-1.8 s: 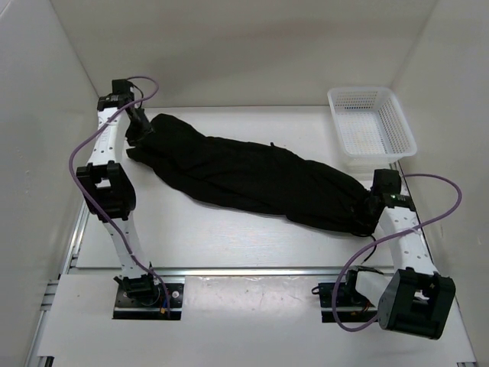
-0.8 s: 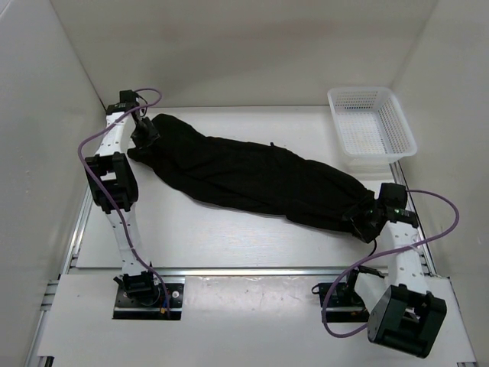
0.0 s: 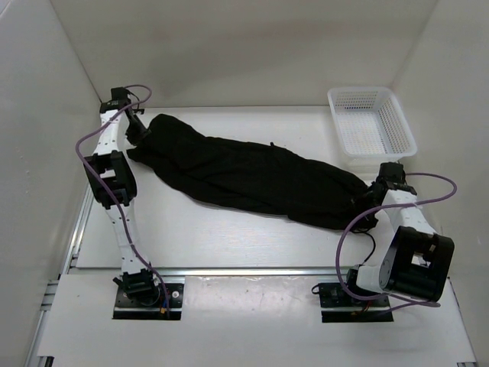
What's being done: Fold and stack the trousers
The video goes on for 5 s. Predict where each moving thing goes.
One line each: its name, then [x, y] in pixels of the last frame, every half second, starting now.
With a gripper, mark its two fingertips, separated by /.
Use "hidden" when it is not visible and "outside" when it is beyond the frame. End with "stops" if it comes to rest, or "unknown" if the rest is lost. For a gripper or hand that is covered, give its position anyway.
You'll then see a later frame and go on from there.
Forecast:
black trousers: [248, 176] [248, 175] [248, 175] [249, 176] [252, 180] [255, 188] [255, 188] [252, 186] [241, 181] [247, 184] [256, 189]
robot's left gripper: [147, 145]/[147, 145] [126, 138]/[143, 125] [141, 156]/[155, 145] [146, 141]/[146, 141] [131, 136]/[131, 136] [119, 165]/[136, 152] [130, 170]/[146, 154] [144, 164]/[145, 163] [134, 122]/[134, 122] [207, 166]/[230, 165] [219, 147]/[219, 147]
robot's right gripper: [350, 210]/[350, 210] [356, 200]/[356, 200] [357, 201]/[357, 201] [358, 201]/[358, 201] [364, 202]/[364, 202] [366, 203]/[379, 221] [363, 182]/[376, 197] stops

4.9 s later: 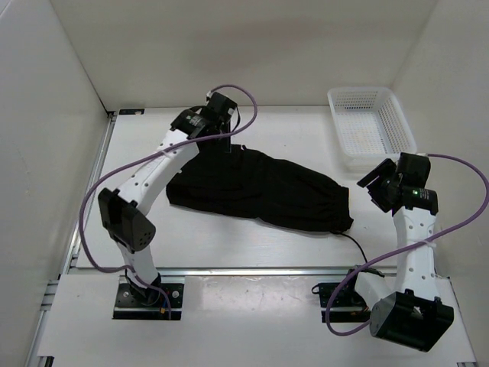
black trousers: [256, 189] [256, 189] [256, 189] [256, 189] [256, 188] [256, 188] [256, 188] [256, 188] [233, 178] [222, 174] [229, 180]
robot's left gripper: [215, 152]/[225, 152] [225, 167]/[246, 170] [228, 189]/[228, 189] [231, 165]/[231, 165] [241, 199]/[257, 204] [211, 138]/[225, 137] [170, 172]/[191, 165] [178, 180]/[188, 177] [172, 164]/[172, 164] [198, 122]/[198, 122] [249, 167]/[275, 169]

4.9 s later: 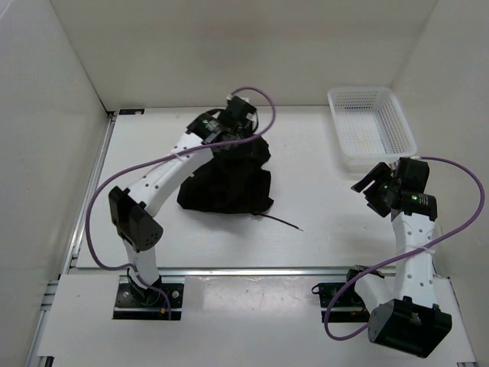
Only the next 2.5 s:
black trousers: [226, 177] [235, 187] stops
robot's left gripper: [237, 155]/[251, 155] [257, 149]/[257, 149] [206, 185]/[206, 185] [204, 208]/[204, 208] [192, 147]/[215, 143] [160, 143]/[188, 137]
robot's right gripper: [354, 187]/[368, 202] [357, 193]/[358, 194] [280, 190]/[282, 190] [248, 204]/[258, 203] [268, 162]/[295, 162] [330, 167]/[361, 174]

